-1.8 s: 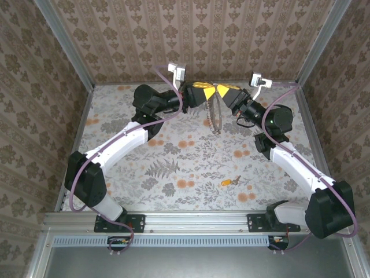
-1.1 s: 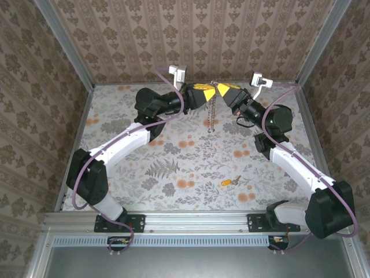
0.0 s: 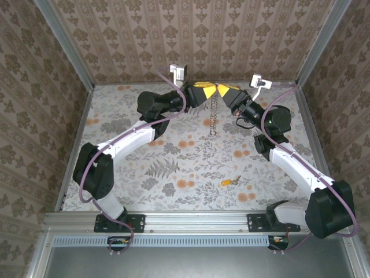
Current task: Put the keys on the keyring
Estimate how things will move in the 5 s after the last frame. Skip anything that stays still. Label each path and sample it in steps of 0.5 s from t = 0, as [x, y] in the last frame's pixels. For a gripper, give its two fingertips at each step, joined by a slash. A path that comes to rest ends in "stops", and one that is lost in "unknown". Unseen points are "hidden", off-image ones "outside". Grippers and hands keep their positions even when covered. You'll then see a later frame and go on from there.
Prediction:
large metal keyring with small rings: [213, 110] [212, 112] [212, 112] [212, 110] [213, 111] [215, 111] [220, 108] [216, 113] [208, 120] [202, 126] [198, 125]
robot's left gripper: [215, 88]/[215, 89] [208, 86]/[207, 89] [213, 86]/[213, 89] [215, 86]/[215, 89] [216, 88]/[215, 91] [215, 89]/[215, 90] [217, 90]/[217, 90] [216, 94]/[216, 94] [204, 103]/[204, 103] [197, 111]/[197, 111] [191, 112]/[191, 112]
robot's right gripper: [219, 86]/[219, 86] [220, 87]/[220, 86] [220, 87]/[220, 87] [220, 87]/[220, 87] [220, 87]/[220, 87] [221, 87]/[221, 87] [222, 87]/[222, 87] [239, 95]/[241, 94] [238, 127]/[244, 131] [237, 143]/[244, 147] [233, 166]/[240, 168]

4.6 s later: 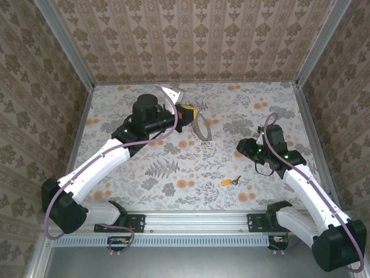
large metal keyring with small rings: [201, 126] [197, 125] [195, 124] [194, 124] [194, 125] [192, 127] [191, 127] [189, 127] [190, 126] [193, 126] [196, 128]
key with yellow tag: [231, 181] [231, 181] [227, 179] [225, 177] [224, 174] [224, 174] [223, 175] [223, 175] [222, 174] [221, 158] [222, 141]
robot's left gripper: [196, 111]/[196, 111] [190, 112]/[190, 112] [187, 110]/[187, 110] stops
robot's right gripper: [238, 146]/[244, 150] [232, 171]/[238, 173] [229, 181]/[235, 183] [218, 170]/[224, 171] [222, 163]/[227, 164] [222, 173]/[228, 173] [222, 175]/[228, 174] [220, 172]/[225, 171] [223, 172]/[224, 172] [224, 159]/[225, 159] [223, 142]/[224, 143]

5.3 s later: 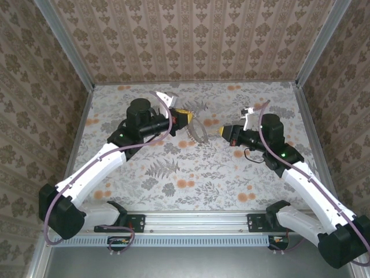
large metal keyring with small rings: [197, 129] [208, 127] [214, 128] [217, 130] [217, 129] [217, 128] [216, 127] [214, 123] stops
key with yellow tag: [222, 131] [222, 122] [222, 117] [220, 115] [220, 115] [220, 114] [221, 114] [220, 118] [218, 122] [220, 119] [215, 112]
robot's left gripper: [191, 115]/[191, 115] [205, 110]/[205, 110] [212, 115]/[212, 115] [213, 115]/[213, 115] [214, 116]/[214, 116] [215, 115]/[215, 115] [215, 115]/[215, 115] [214, 113]/[215, 113] [214, 113]/[214, 113] [214, 110]/[215, 110] [214, 108]/[214, 108]
robot's right gripper: [220, 129]/[220, 129] [221, 117]/[221, 117] [223, 111]/[224, 111] [220, 110]/[220, 110] [219, 110]/[219, 110] [218, 110]/[218, 110] [222, 109]/[222, 109] [222, 111]/[223, 111] [220, 119]/[220, 119] [224, 121]/[226, 119] [224, 111]/[228, 108]

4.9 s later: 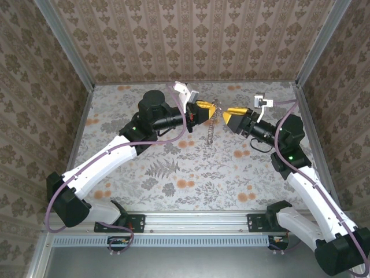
large metal keyring with small rings: [213, 122] [213, 123] [213, 123] [213, 125] [209, 126] [202, 125] [202, 125] [201, 125] [200, 126] [206, 125] [206, 118]
key with yellow tag: [214, 112] [215, 112] [215, 112] [215, 113] [216, 115] [206, 114] [204, 113] [206, 115] [206, 115] [211, 113] [211, 107]
robot's left gripper: [214, 109]/[214, 109] [214, 108]/[214, 108] [214, 108]/[214, 108] [208, 103]/[213, 109] [193, 92]/[198, 102] [195, 99]/[196, 106] [198, 101]/[198, 107] [202, 104]/[202, 109] [204, 106]/[204, 107] [209, 106]/[209, 106] [209, 100]/[209, 100]
robot's right gripper: [224, 113]/[228, 110] [221, 111]/[224, 107] [219, 112]/[219, 111] [219, 110]/[220, 110] [215, 106]/[216, 106] [207, 105]/[207, 105] [206, 106]/[206, 106] [206, 106]/[206, 106] [205, 107]/[205, 107] [215, 105]/[217, 101] [219, 115]/[225, 111]

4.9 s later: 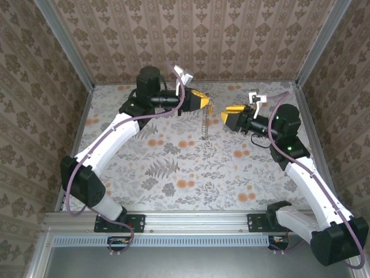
large metal keyring with small rings: [205, 118] [209, 117] [213, 122] [208, 121] [210, 120] [212, 118] [212, 115] [212, 112] [208, 111] stops
key with yellow tag: [210, 107] [213, 108] [214, 108] [214, 110] [212, 107] [212, 104] [212, 102] stops
robot's left gripper: [208, 101]/[208, 101] [211, 99]/[211, 99] [212, 100]/[212, 100] [212, 101]/[212, 101] [211, 99]/[211, 99] [209, 94]/[209, 94] [209, 91]/[209, 91] stops
robot's right gripper: [221, 113]/[226, 109] [211, 119]/[217, 113] [211, 110]/[216, 106] [210, 114]/[210, 114] [205, 116]/[208, 113] [219, 102]/[223, 100] [216, 88]/[218, 87] stops

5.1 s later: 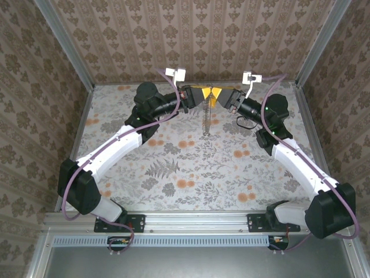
large metal keyring with small rings: [207, 112] [207, 116] [207, 121] [205, 125] [203, 130] [207, 125] [200, 128] [205, 128] [211, 121] [207, 119] [207, 117]
key with yellow tag: [213, 100] [213, 105] [213, 109] [213, 112] [212, 114] [211, 115] [212, 115] [212, 112] [213, 105] stops
robot's left gripper: [210, 90]/[210, 90] [209, 90]/[210, 90] [193, 83]/[198, 90] [201, 95]/[202, 99] [203, 99]/[204, 102] [206, 102]/[206, 105] [206, 105]/[206, 107] [208, 106]/[208, 107] [210, 101]/[210, 101] [212, 96]/[212, 96] [213, 95]/[213, 95]
robot's right gripper: [213, 89]/[214, 89] [212, 90]/[212, 90] [214, 95]/[214, 95] [209, 106]/[210, 105] [209, 106]/[209, 106] [209, 106]/[209, 106] [209, 106]/[209, 106] [210, 105]/[210, 105] [216, 108]/[217, 105] [216, 106]/[218, 102] [211, 105]/[214, 102]

